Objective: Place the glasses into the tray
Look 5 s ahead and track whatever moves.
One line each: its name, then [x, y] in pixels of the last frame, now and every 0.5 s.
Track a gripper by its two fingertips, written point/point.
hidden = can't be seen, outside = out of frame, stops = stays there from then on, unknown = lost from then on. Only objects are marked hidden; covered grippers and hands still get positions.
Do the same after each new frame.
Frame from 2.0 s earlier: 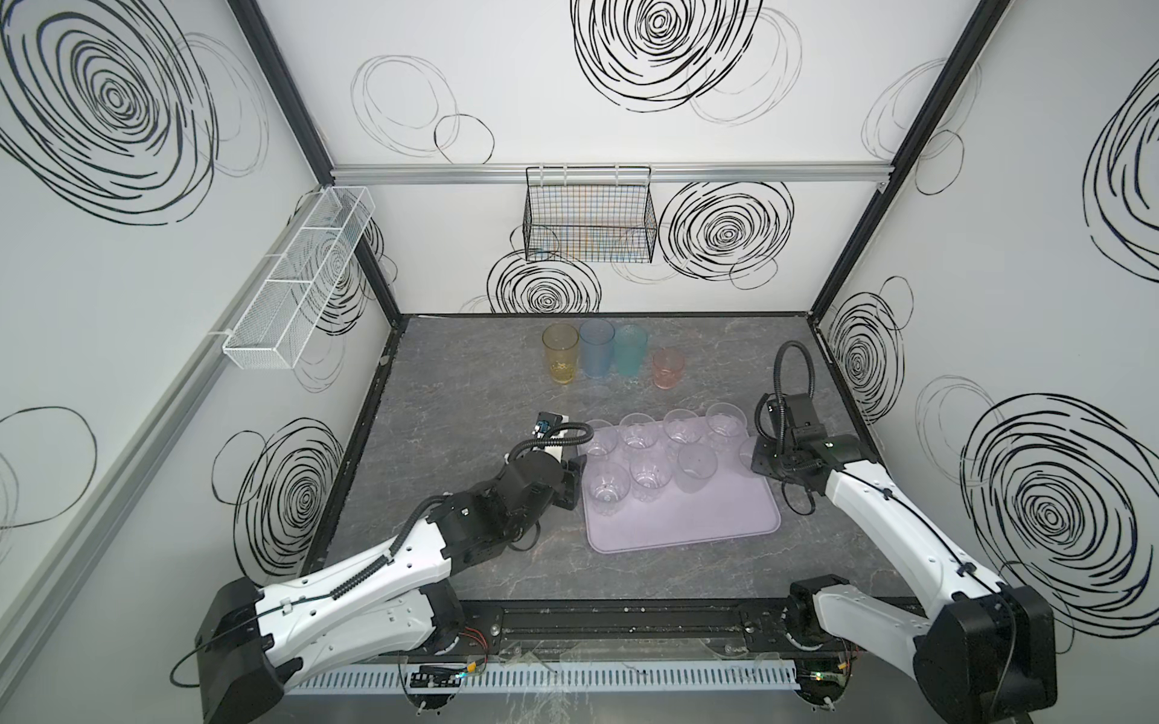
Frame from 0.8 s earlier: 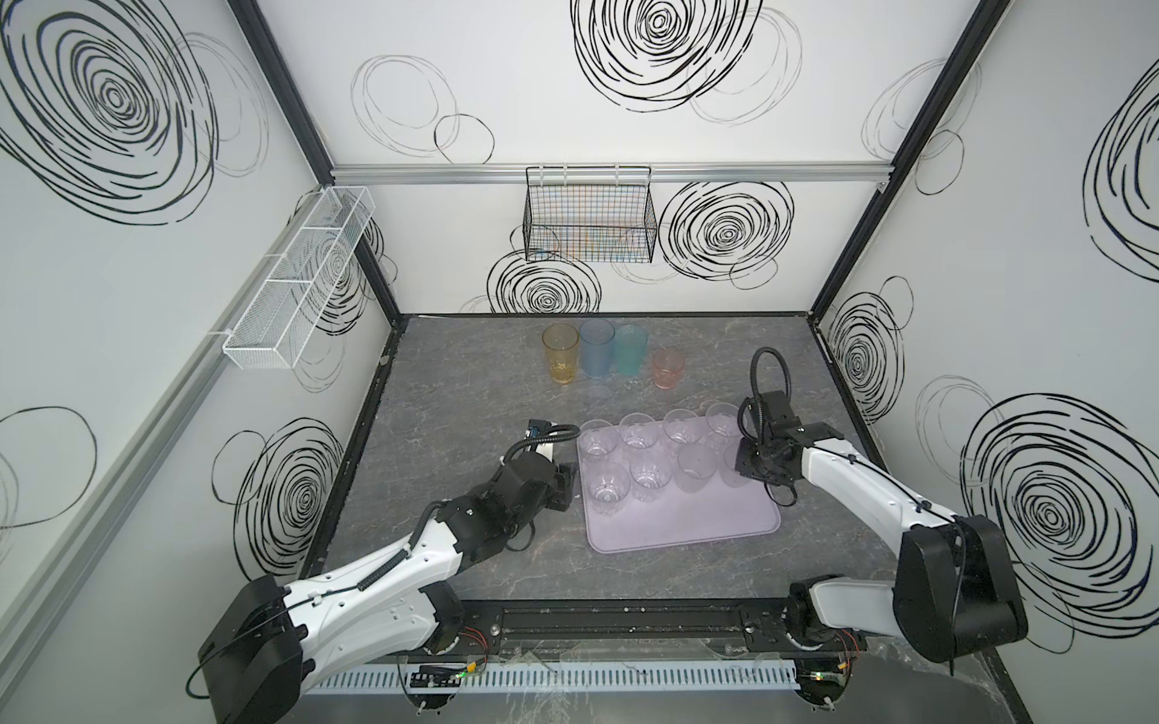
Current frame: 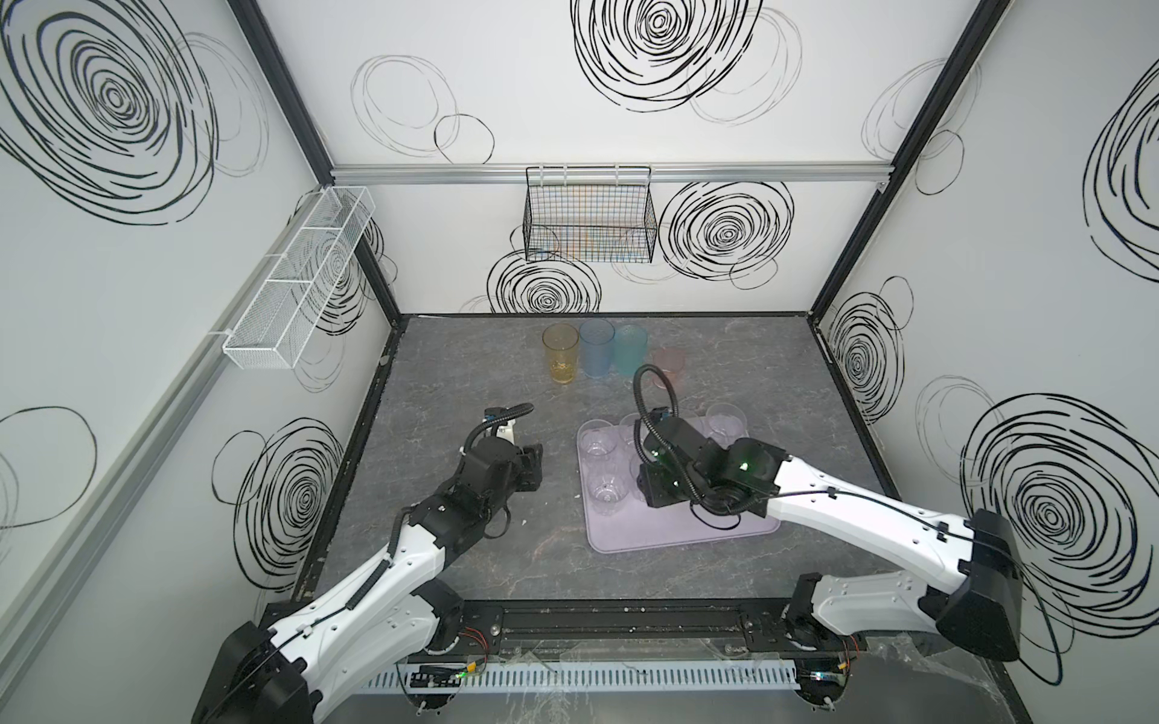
left gripper: [540, 445]/[536, 485] [538, 449]/[534, 485] [538, 449]/[534, 487] [531, 433]/[529, 475] [547, 438]/[544, 479] [555, 448]/[552, 488] [555, 451]/[552, 489] [555, 448]/[551, 487] [562, 442]/[561, 479] [569, 425]/[571, 462] [572, 425]/[572, 462]
right gripper: [639, 485]/[648, 494] [608, 509]/[618, 516] [608, 496]/[618, 503] [633, 436]/[641, 449] [628, 370]/[634, 384] [607, 336]/[613, 349] [601, 332]/[607, 343] [607, 314]/[612, 325] [610, 322]/[615, 334] [606, 328]/[612, 339] [601, 329]/[607, 340]

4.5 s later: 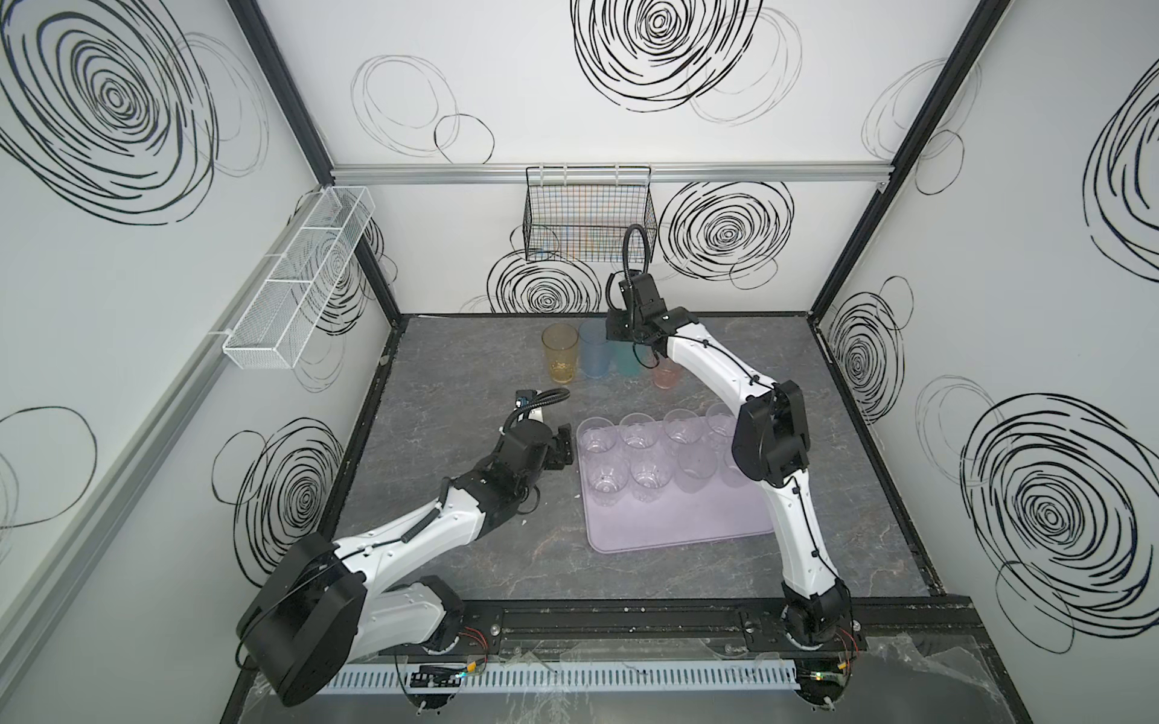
blue glass: [596, 349] [596, 349] [596, 349] [596, 349] [596, 349] [595, 345] [594, 341] [598, 344] [607, 382] [620, 473] [634, 521]
left gripper: [569, 425]/[570, 462] [572, 425]/[572, 462] [569, 424]/[569, 462] [565, 422]/[565, 463] [565, 424]/[565, 463] [564, 425]/[564, 464] [564, 426]/[564, 465] [560, 427]/[559, 468] [560, 436]/[557, 481] [572, 462]/[568, 506] [579, 474]/[574, 518]
right gripper: [607, 328]/[612, 338] [602, 329]/[607, 340] [605, 329]/[611, 340] [610, 328]/[615, 340] [605, 326]/[610, 337] [603, 327]/[608, 336] [602, 327]/[606, 335] [611, 337]/[614, 344] [628, 378]/[632, 385] [643, 466]/[649, 469] [650, 510]/[657, 512]

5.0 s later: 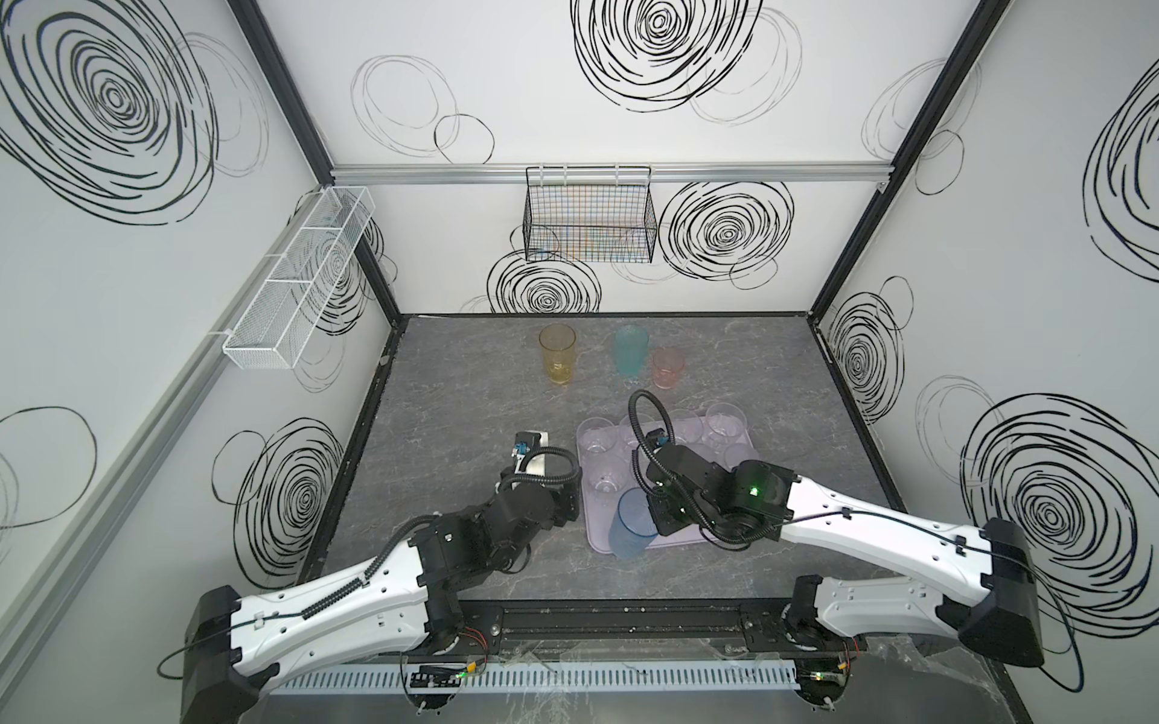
amber glass: [558, 353] [558, 353] [558, 353] [558, 353] [558, 353] [558, 353] [561, 354] [563, 352] [559, 345] [589, 356] [639, 388]
left gripper: [579, 474]/[574, 518] [578, 480]/[572, 521] [569, 471]/[565, 514] [544, 438]/[546, 479] [535, 415]/[540, 451] [544, 409]/[549, 442] [555, 409]/[560, 442] [558, 411]/[561, 445] [548, 411]/[553, 451] [577, 438]/[577, 484] [613, 471]/[606, 518]
right gripper: [650, 510]/[657, 512] [627, 512]/[634, 512] [619, 491]/[631, 501] [620, 421]/[630, 437] [588, 361]/[596, 376] [572, 340]/[579, 353] [572, 334]/[578, 343] [575, 337]/[579, 343] [573, 333]/[578, 339] [611, 350]/[616, 355] [666, 386]/[672, 389]

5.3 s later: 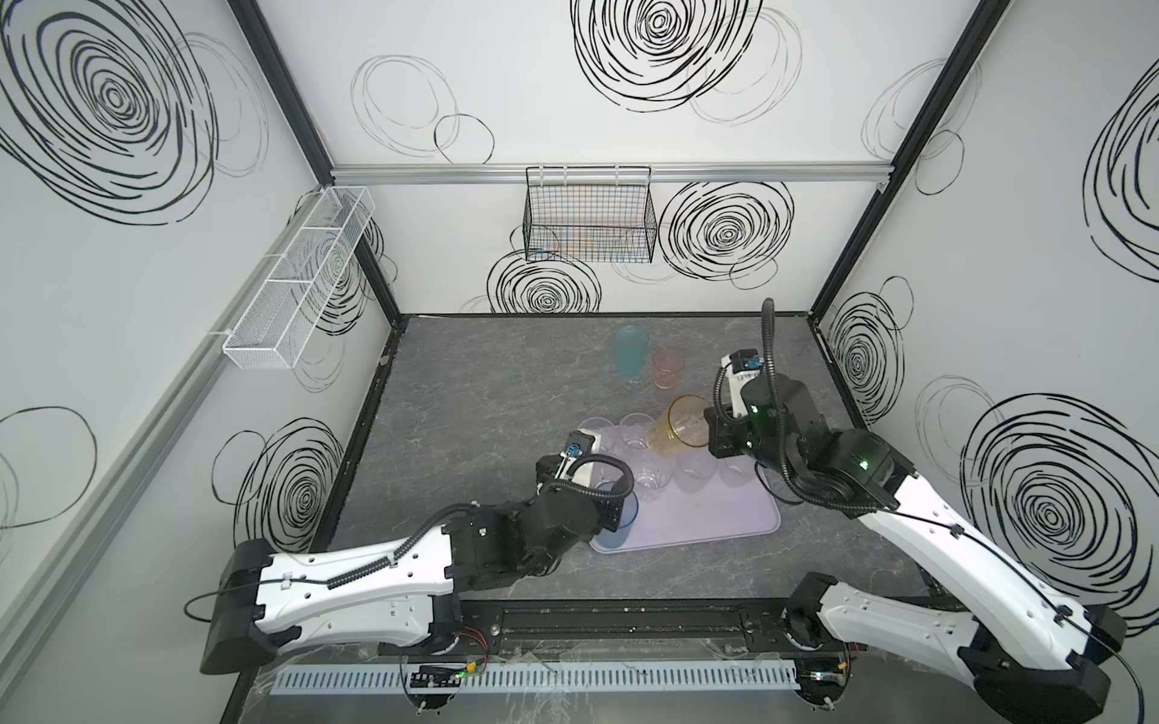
amber glass: [681, 425] [683, 487] [668, 498] [655, 502] stops
left gripper: [627, 485]/[616, 530] [622, 487]/[613, 533] [615, 485]/[606, 530] [608, 483]/[601, 529] [604, 480]/[597, 527] [597, 474]/[592, 521] [581, 446]/[578, 491] [570, 426]/[571, 467] [575, 432]/[575, 470] [577, 434]/[577, 471] [580, 441]/[579, 485]
right gripper: [706, 424]/[713, 425] [704, 480]/[711, 481] [683, 491]/[690, 493] [666, 495]/[674, 497] [663, 495]/[672, 501] [664, 474]/[675, 486] [660, 396]/[669, 414] [642, 354]/[649, 368] [634, 338]/[641, 347] [626, 338]/[632, 344] [634, 352]/[640, 357]

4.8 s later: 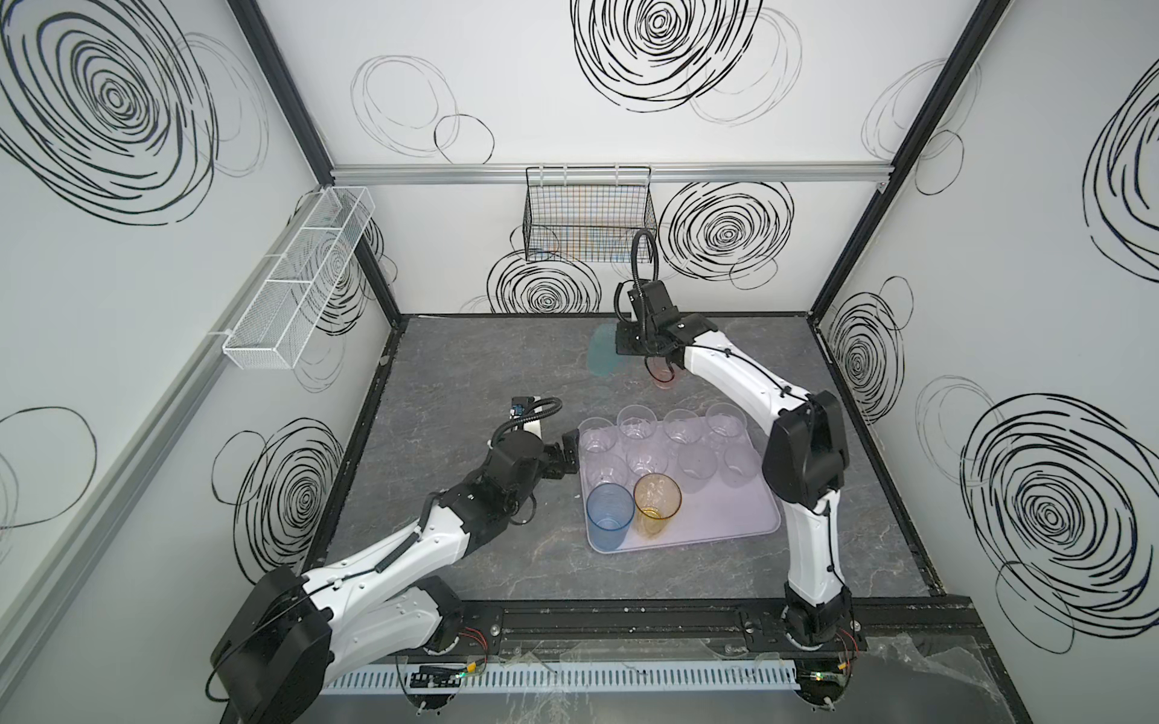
teal glass: [608, 349] [637, 373] [710, 451] [733, 492] [717, 503] [711, 502] stops
left gripper: [576, 433]/[576, 472] [587, 454]/[583, 503] [594, 472]/[589, 521] [599, 483]/[594, 529] [599, 483]/[594, 529] [595, 481]/[589, 528] [590, 479]/[583, 527] [587, 480]/[581, 529] [565, 446]/[565, 489] stops
right gripper: [618, 338]/[623, 344] [659, 371]/[665, 376] [733, 447]/[741, 451] [755, 489]/[762, 491] [733, 496]/[741, 498] [723, 496]/[732, 499] [713, 496]/[724, 501] [710, 456]/[719, 472] [693, 388]/[700, 404] [673, 358]/[680, 370] [671, 363]/[677, 369]

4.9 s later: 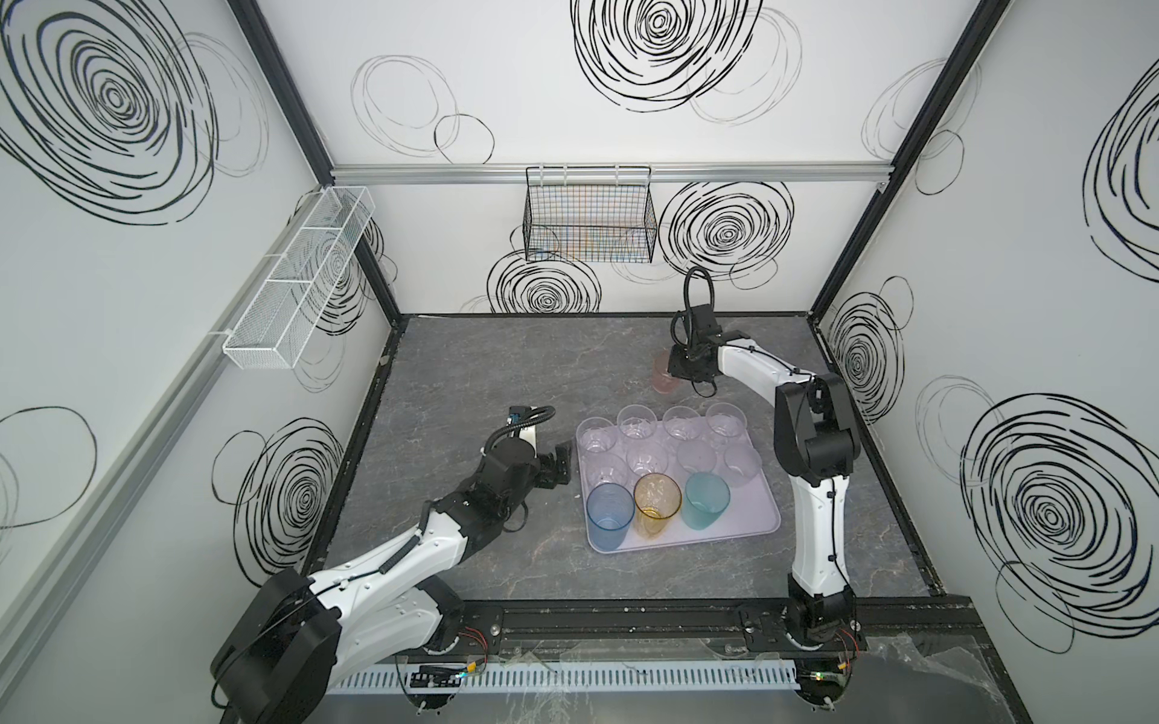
small pink glass: [666, 371] [669, 356] [706, 387] [752, 456] [752, 486] [751, 495] stops
left gripper: [569, 443]/[567, 481] [574, 443]/[571, 484] [581, 453]/[576, 498] [580, 464]/[575, 511] [575, 470]/[569, 517] [573, 471]/[569, 518] [566, 466]/[563, 513] [565, 465]/[561, 512] [549, 443]/[550, 492] [485, 439]/[520, 458] [426, 440]/[493, 429]
right gripper: [670, 366]/[675, 371] [676, 354]/[682, 359] [717, 388]/[723, 394] [759, 459]/[766, 463] [756, 488]/[763, 491] [754, 497]/[761, 500] [749, 501]/[759, 507] [751, 485]/[763, 496] [769, 444]/[795, 418] [781, 442]/[806, 409] [788, 449]/[809, 418]

